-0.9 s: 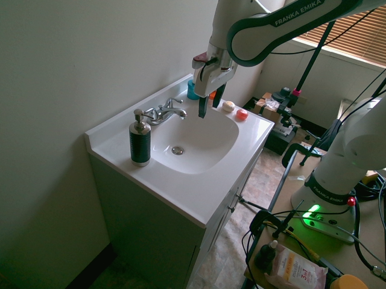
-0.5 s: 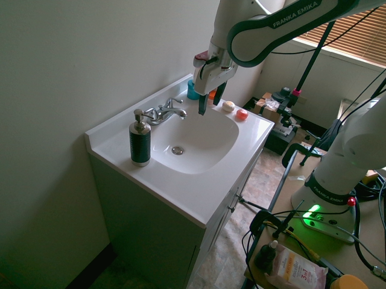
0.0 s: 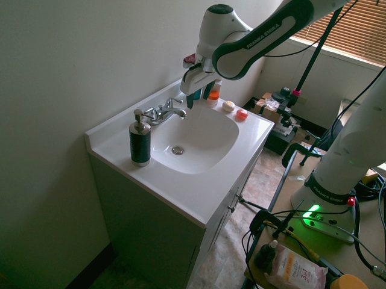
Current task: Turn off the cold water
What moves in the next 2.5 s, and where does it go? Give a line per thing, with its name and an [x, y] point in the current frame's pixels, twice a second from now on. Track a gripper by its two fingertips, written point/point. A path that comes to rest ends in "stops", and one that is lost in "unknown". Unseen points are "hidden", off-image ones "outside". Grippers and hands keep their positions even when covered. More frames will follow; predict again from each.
robot gripper: [190, 109]/[205, 99] [175, 102]/[191, 93] [179, 105]/[194, 95] [181, 101]/[196, 91] [187, 102]/[202, 92] [194, 106]/[208, 96]

